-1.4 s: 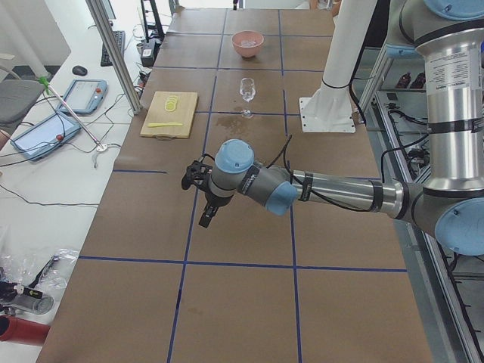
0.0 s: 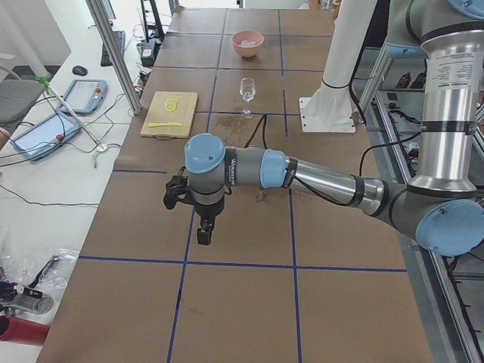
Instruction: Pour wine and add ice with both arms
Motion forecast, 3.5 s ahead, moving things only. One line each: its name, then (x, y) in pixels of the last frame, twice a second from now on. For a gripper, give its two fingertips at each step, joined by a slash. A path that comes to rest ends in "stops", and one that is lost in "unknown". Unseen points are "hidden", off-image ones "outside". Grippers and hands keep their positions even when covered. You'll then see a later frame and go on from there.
robot's left gripper: (207, 242)/(215, 215) (203, 244)/(212, 218) (195, 241)/(206, 217) (204, 236)/(214, 210) (212, 240)/(220, 214) (208, 246)/(217, 220) (206, 256)/(215, 229) (203, 256)/(213, 230)

